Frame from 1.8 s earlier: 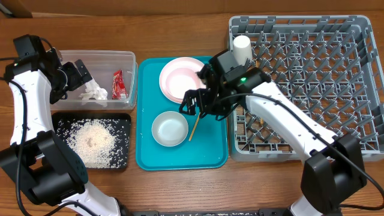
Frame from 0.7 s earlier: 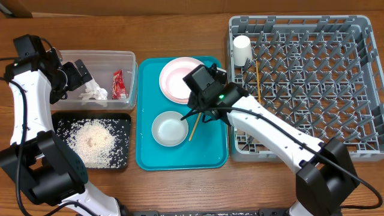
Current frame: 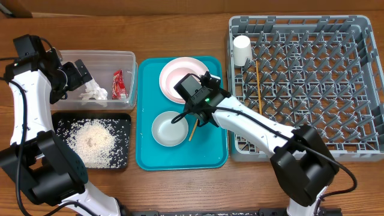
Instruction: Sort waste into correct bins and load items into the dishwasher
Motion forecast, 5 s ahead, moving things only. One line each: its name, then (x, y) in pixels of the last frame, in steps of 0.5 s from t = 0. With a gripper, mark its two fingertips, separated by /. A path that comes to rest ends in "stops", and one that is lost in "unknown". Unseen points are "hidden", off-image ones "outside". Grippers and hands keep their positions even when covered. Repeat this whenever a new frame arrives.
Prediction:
wooden chopstick: (201, 110) (201, 110) (201, 110) (201, 110) (201, 110) (210, 103) (231, 85) (251, 66) (256, 72) (261, 79) (262, 80)
robot's right gripper: (198, 105)/(203, 106) (198, 108)/(203, 109) (199, 110)/(204, 111) (201, 110)/(204, 111) (202, 111)/(203, 111) (207, 110)/(207, 110) (221, 81)/(221, 81) (255, 73)/(255, 73) (269, 76)/(270, 76) (263, 80)/(263, 80) (262, 80)/(263, 80)

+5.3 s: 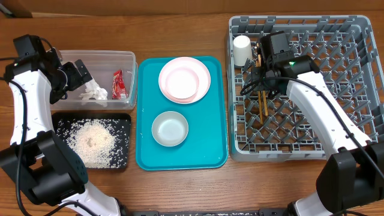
wooden chopstick: (262, 80) (262, 80) (259, 91) stops
robot's right gripper: (262, 80)/(263, 80) (262, 80)/(263, 80) (260, 85)/(262, 85) (254, 86)/(261, 86) (220, 76)/(243, 78) (180, 94)/(203, 86) (181, 98)/(188, 95) (172, 116)/(178, 113) (160, 140)/(166, 135) (157, 144)/(162, 139) (155, 145)/(162, 138)

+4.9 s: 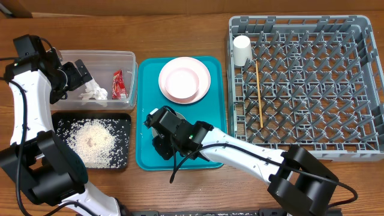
small grey bowl: (170, 128) (170, 128) (170, 128) (170, 128) (169, 130) (169, 130) (170, 132) (171, 132) (178, 119) (214, 77) (253, 45)
robot's right gripper: (157, 145)/(162, 140) (153, 145)/(161, 137) (153, 148)/(160, 141) (153, 149)/(160, 141) (155, 148)/(159, 144) (156, 149)/(160, 145) (160, 149)/(161, 147) (160, 145)/(160, 145) (163, 139)/(163, 139) (207, 83)/(207, 83) (264, 40)/(265, 40)

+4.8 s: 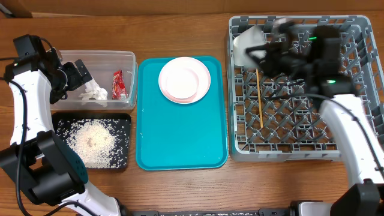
small grey bowl: (251, 47) (257, 43) (247, 53) (243, 61) (241, 64) (243, 60) (245, 61) (245, 64) (248, 70) (254, 79) (257, 84)
robot's right gripper: (249, 49)/(249, 49) (259, 41)/(259, 41) (251, 48)/(251, 48) (244, 55)/(244, 55) (242, 58)/(242, 58) (244, 56)/(244, 56) (249, 51)/(249, 51) (245, 54)/(245, 54) (257, 57)/(257, 60) (272, 51)/(271, 59) (277, 49)/(277, 57)

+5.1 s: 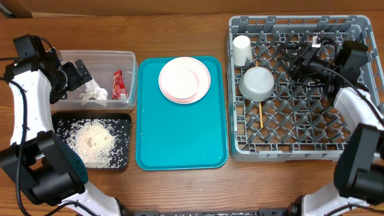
robot's right gripper: (277, 50)/(278, 59) (240, 66)/(255, 68) (188, 95)/(205, 87) (174, 103)/(184, 95) (170, 96)/(176, 91) (168, 100)/(176, 93) (172, 102)/(180, 94) (173, 99)/(179, 91) (174, 96)/(179, 89) (174, 100)/(176, 95) (176, 98)/(177, 97)

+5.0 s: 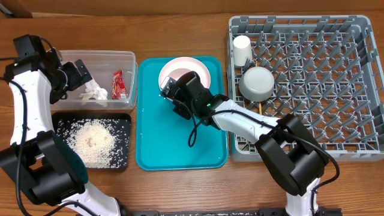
small pink bowl: (182, 83) (182, 82) (194, 82) (226, 92) (244, 106) (252, 115) (253, 116) (256, 115) (255, 116) hidden (255, 116)
robot's right gripper: (176, 98)/(177, 97) (173, 91)/(173, 91) (180, 89)/(180, 89) (231, 85)/(231, 85) (254, 94)/(254, 94) (254, 100)/(254, 100) (271, 95)/(271, 96) (281, 80)/(284, 97) (272, 69)/(282, 86) (205, 83)/(236, 78) (188, 94)/(205, 89)

